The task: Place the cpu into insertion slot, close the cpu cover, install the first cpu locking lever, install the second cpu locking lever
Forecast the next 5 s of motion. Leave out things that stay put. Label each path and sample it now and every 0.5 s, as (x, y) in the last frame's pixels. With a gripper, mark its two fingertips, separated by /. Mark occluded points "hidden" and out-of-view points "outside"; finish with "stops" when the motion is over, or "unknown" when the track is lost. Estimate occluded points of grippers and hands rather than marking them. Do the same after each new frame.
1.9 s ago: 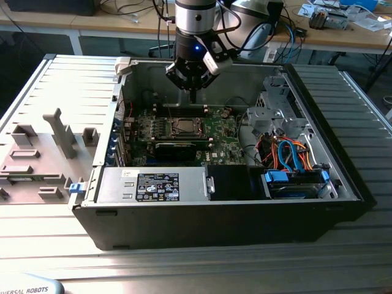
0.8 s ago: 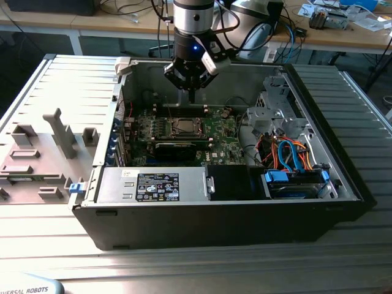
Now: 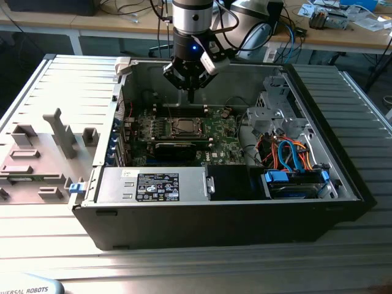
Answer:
gripper: (191, 101)/(190, 101) (187, 101)/(186, 101) (186, 101)/(186, 101) (185, 101)/(185, 101) (184, 101)/(184, 101) stops

